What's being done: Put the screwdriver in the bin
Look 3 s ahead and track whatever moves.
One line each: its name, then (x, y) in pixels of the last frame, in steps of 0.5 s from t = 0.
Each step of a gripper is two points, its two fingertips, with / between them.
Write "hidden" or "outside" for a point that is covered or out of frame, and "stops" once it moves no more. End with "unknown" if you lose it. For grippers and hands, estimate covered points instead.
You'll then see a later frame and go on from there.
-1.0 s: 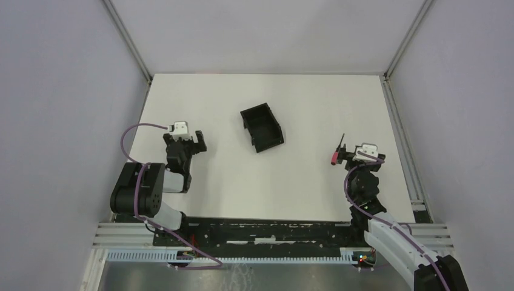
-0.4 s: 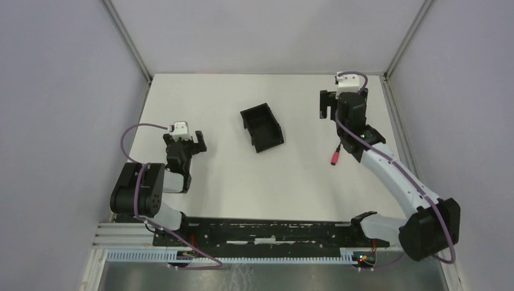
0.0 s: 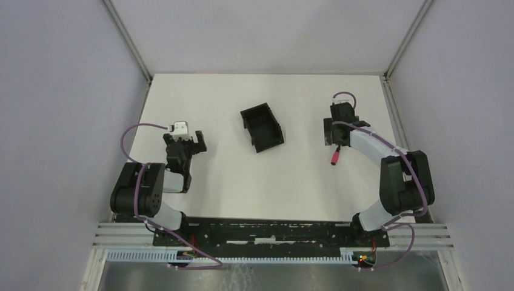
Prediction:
red-handled screwdriver: (337, 151) (338, 141) (341, 103) (284, 101) (263, 120) (264, 132) (264, 132)
robot's right gripper: (332, 142)/(350, 140) (338, 150)/(338, 150) (344, 95)/(344, 95) (279, 101)/(279, 101) (263, 122)/(263, 122) (260, 125)/(268, 119) (271, 109)/(291, 95)

